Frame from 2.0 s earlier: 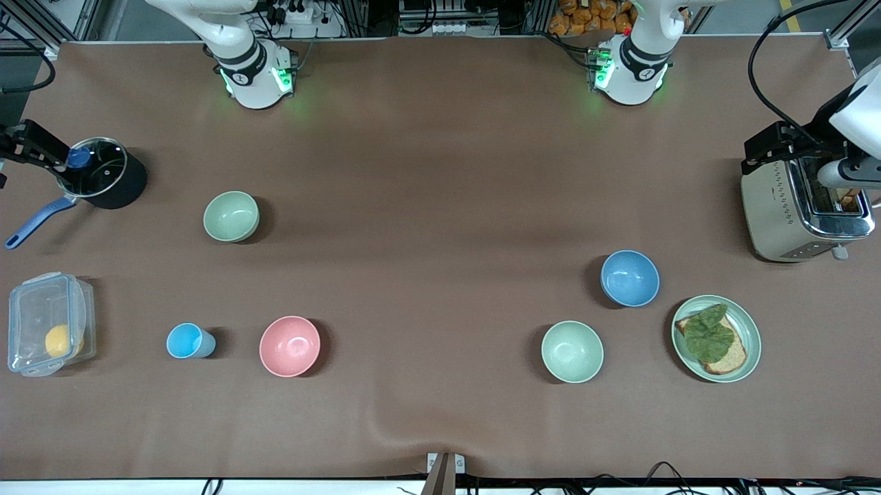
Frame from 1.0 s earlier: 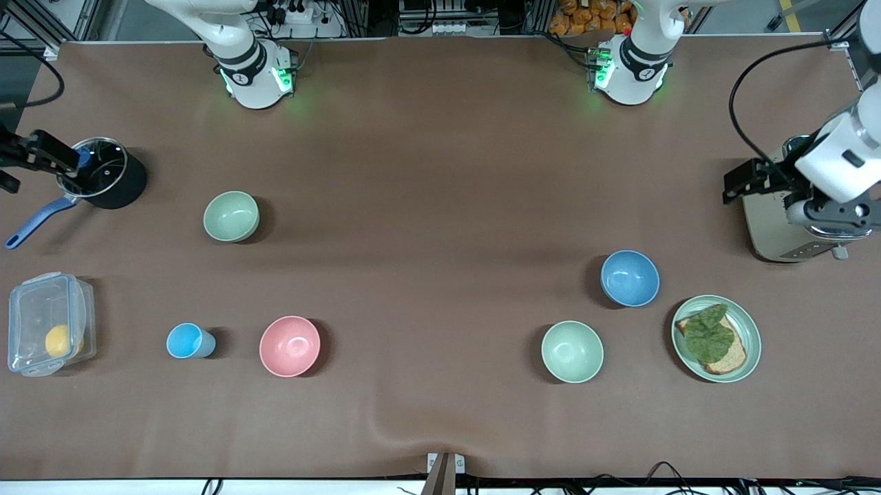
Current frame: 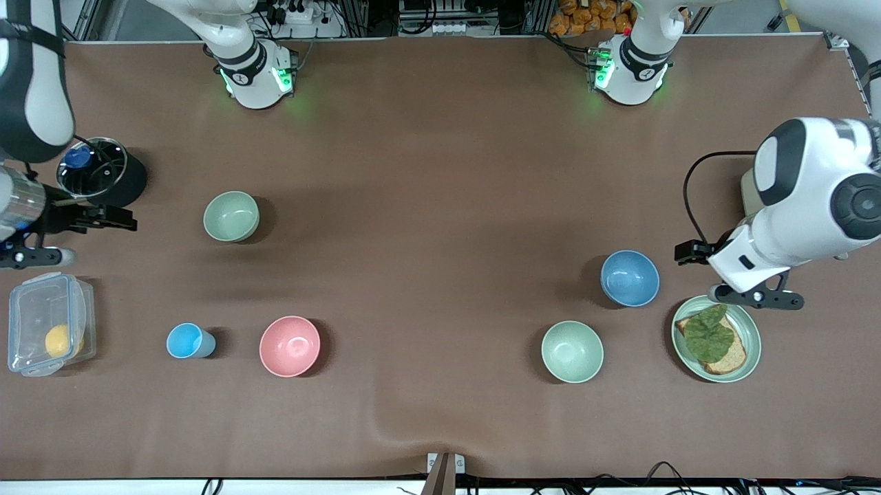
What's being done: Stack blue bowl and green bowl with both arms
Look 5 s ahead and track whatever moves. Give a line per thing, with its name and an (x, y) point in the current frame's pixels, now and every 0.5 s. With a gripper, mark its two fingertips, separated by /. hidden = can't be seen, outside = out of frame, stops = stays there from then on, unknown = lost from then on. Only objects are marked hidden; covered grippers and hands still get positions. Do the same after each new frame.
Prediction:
green bowl: (231, 217) (231, 217) (231, 217) (233, 221) (234, 226) (258, 224) (311, 221) (358, 209) (404, 199) (423, 195) (424, 195)
blue bowl: (629, 278) (629, 278) (629, 278) (629, 278) (629, 278) (634, 280) (633, 283) (637, 281) (584, 271) (522, 252) (498, 233)
robot's left gripper: (682, 262)/(730, 267) (658, 285)/(700, 290) (643, 285)/(682, 290) (642, 282)/(680, 286) (639, 284)/(667, 287) (653, 286)/(659, 286) (657, 288)/(660, 288) (663, 282)/(665, 282) (607, 270)/(609, 270) (542, 250)/(544, 250) (520, 232)/(522, 232)
robot's right gripper: (87, 229)/(133, 226) (133, 229)/(173, 227) (161, 229)/(198, 227) (189, 232)/(217, 229) (210, 235)/(212, 234) (230, 229)/(232, 229) (287, 221)/(289, 222) (334, 208)/(336, 208) (382, 196)/(384, 196) (402, 191)/(403, 191) (389, 193)/(411, 201)

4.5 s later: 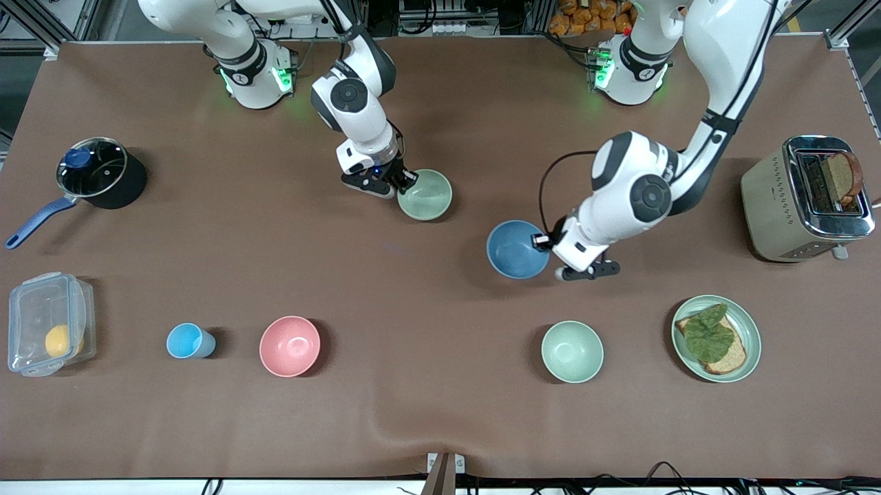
blue bowl: (518, 250) (496, 231) (469, 204) (448, 189) (436, 187) (428, 189) stops
robot's left gripper: (540, 249)/(542, 248) (518, 231)/(521, 230) (493, 205)/(495, 204) (472, 186)/(474, 186) (459, 185)/(461, 185) (452, 187)/(454, 187) (447, 188)/(449, 188) (440, 193)/(450, 191) (431, 203)/(464, 196) (452, 223)/(487, 215) (500, 244)/(540, 230)
robot's right gripper: (401, 191)/(404, 192) (388, 193)/(411, 202) (377, 192)/(398, 216) (373, 197)/(383, 228) (379, 199)/(384, 231) (388, 196)/(393, 228) (388, 197)/(393, 228) (388, 197)/(393, 228) (388, 198)/(394, 229) (366, 204)/(375, 236) (323, 196)/(338, 227)

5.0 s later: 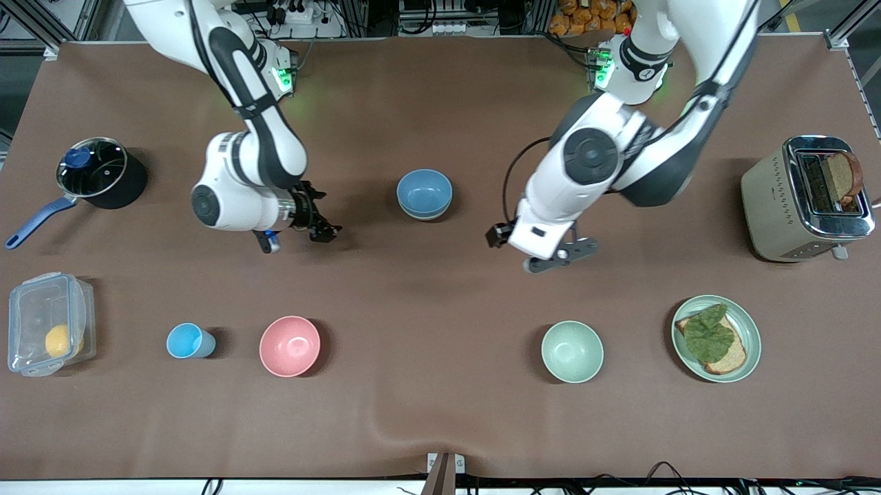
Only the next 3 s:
robot's left gripper: (498, 243)/(537, 230) (554, 253)/(595, 234) (616, 248)/(662, 233) (663, 225)/(716, 218) (714, 186)/(772, 186) (736, 177)/(793, 177) (733, 175)/(790, 176)
robot's right gripper: (325, 197)/(340, 227) (261, 186)/(282, 217) (175, 187)/(202, 214) (116, 191)/(152, 214) (79, 179)/(120, 200) (55, 168)/(100, 186) (50, 163)/(99, 175)

